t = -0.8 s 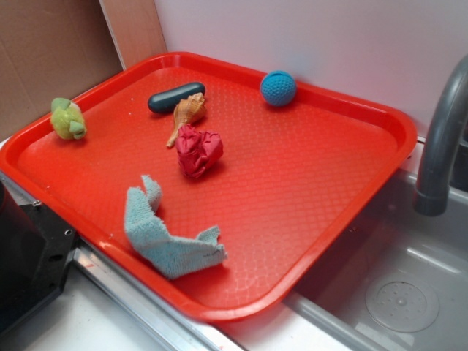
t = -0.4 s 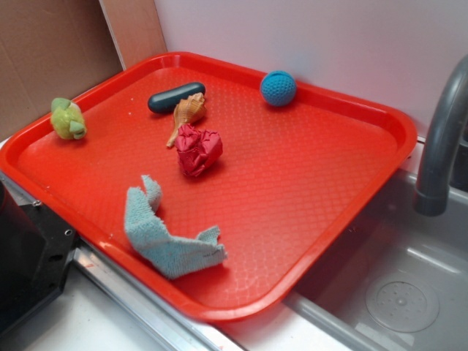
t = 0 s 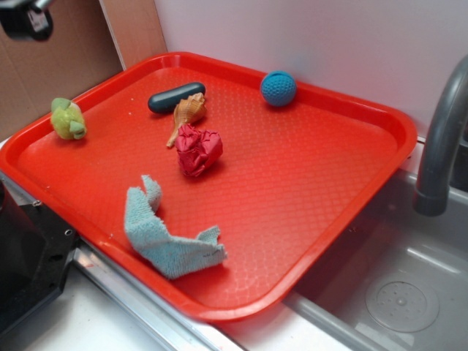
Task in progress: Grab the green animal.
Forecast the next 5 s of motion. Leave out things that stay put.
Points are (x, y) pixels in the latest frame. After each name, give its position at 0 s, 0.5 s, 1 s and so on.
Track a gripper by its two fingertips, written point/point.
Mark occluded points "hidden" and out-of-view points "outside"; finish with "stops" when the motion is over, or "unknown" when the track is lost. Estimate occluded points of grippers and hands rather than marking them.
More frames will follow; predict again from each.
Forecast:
robot's right gripper: outside/(37, 39) outside/(48, 69) outside/(48, 69) (18, 98)/(69, 84) (57, 124)/(105, 114) (48, 146)/(86, 139) (37, 85)/(53, 86) (48, 77)/(80, 80) (8, 90)/(57, 94) (25, 105)/(71, 110) (49, 122)/(92, 126)

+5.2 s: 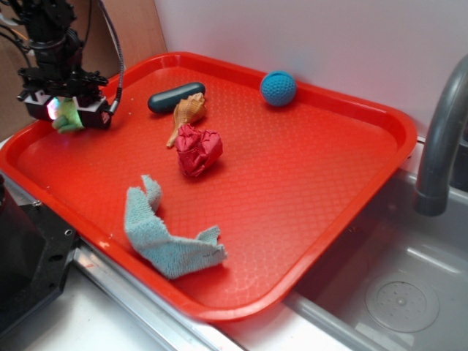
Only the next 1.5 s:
green plush animal: (75, 113) (79, 115) (69, 91) (35, 18)
robot's right gripper: (61, 121)/(99, 125) (72, 129)/(96, 132) (63, 102)/(87, 106) (27, 8)/(53, 12)

